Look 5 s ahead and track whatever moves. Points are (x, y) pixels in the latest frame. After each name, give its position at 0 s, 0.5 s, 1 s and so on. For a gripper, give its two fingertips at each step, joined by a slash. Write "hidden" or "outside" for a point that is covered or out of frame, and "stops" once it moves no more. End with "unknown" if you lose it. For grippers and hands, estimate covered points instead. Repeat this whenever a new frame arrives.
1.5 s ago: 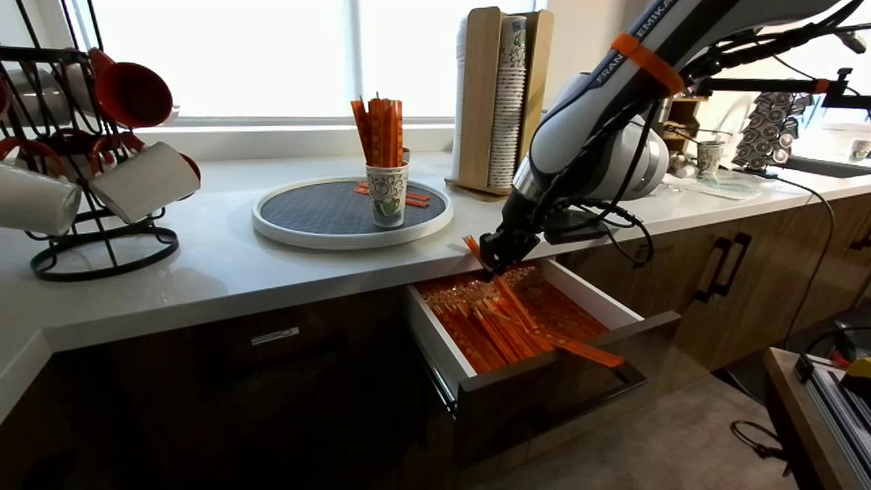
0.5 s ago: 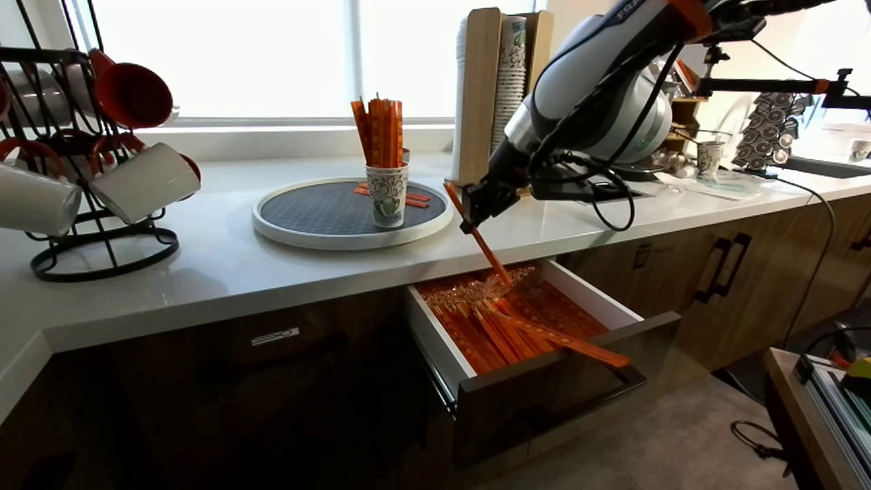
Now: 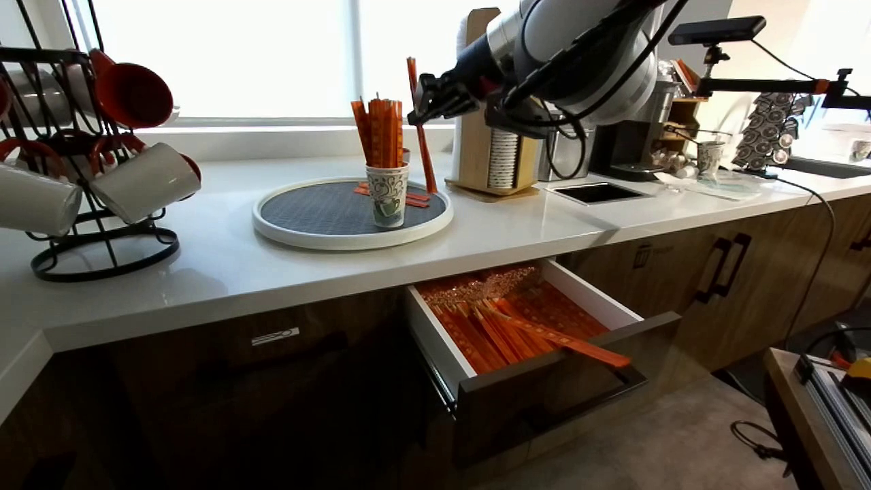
orange chopstick packet: (422, 125) (410, 124) (399, 123) (383, 132) (351, 182) stops
patterned paper cup with chopsticks: (386, 195) (385, 191) (384, 188) (380, 186) (369, 193) stops
gripper: (413, 122)/(410, 122) (390, 79)/(387, 79) (392, 94)/(390, 93) (397, 107)/(376, 106) (407, 107)/(370, 104) (409, 122)/(372, 120) (426, 132)/(388, 132) (443, 147)/(407, 152) (482, 186)/(451, 195) (506, 190)/(477, 200) (563, 212)/(527, 221)

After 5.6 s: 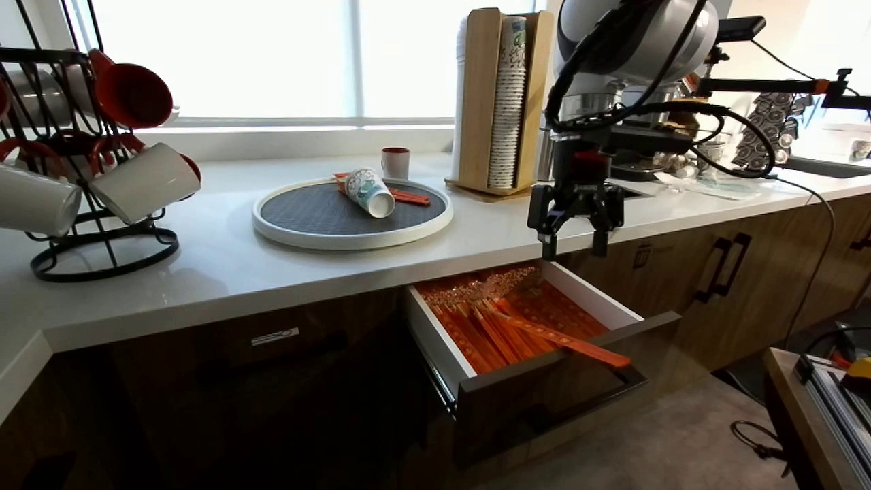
orange chopstick packet: (561, 340) (561, 340) (561, 340) (561, 340) (561, 340) (561, 340) (558, 338) (550, 332) (541, 325) (532, 318) (527, 314)
gripper: (599, 258)/(554, 263) (608, 271)/(564, 280) (689, 288)/(647, 305) (746, 327)/(725, 340) (733, 365)/(732, 365) (673, 379)/(672, 379) (642, 378)/(642, 378) (619, 365)/(619, 366) (604, 355)/(603, 355) (589, 346)/(588, 346) (577, 342)/(577, 342)

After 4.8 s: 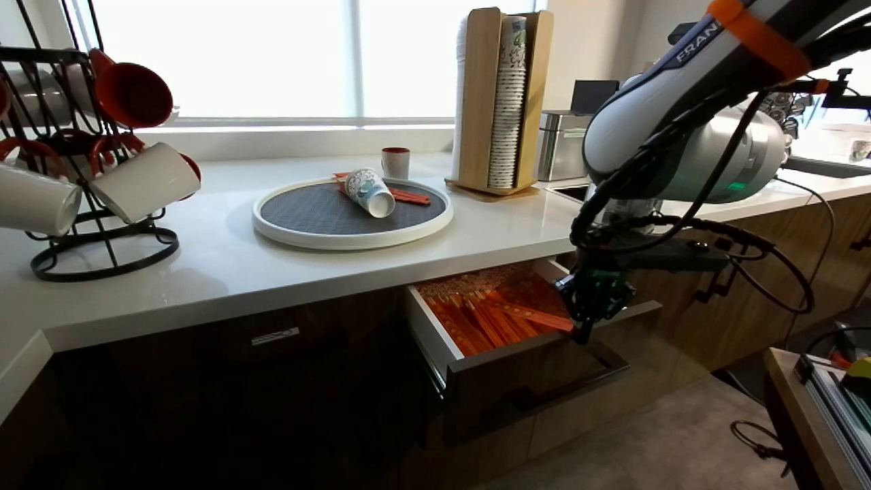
orange chopstick packet: (527, 314) (528, 314) (528, 314) (528, 314) (528, 314) (527, 314) (520, 312) (516, 307) (536, 294) (557, 273) (546, 221)
gripper: (581, 344)/(581, 344) (572, 319)/(559, 319) (566, 289)/(529, 291) (550, 292)/(510, 296) (544, 303)/(505, 305) (535, 319)/(505, 323) (509, 323)/(502, 324) (500, 317)/(497, 317) (520, 320)/(518, 320) (543, 307)/(541, 308) (520, 242)/(518, 242)

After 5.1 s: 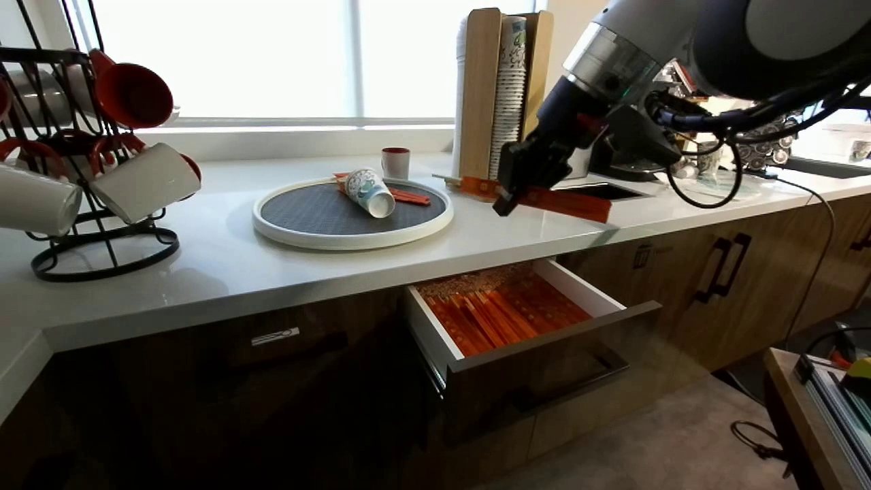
orange chopstick packet: (531, 197) (497, 172) (478, 158) (437, 164) (414, 173) (409, 180) (405, 189) (399, 203) stops
gripper: (502, 215)/(500, 215) (467, 171)/(465, 171) (462, 163)/(460, 163) (417, 162)/(414, 161) (399, 166)/(398, 165) (401, 170)/(399, 169) (406, 180)/(396, 178) (400, 170)/(371, 164) (415, 126)/(379, 121) (464, 90)/(431, 90) (518, 66)/(494, 71)

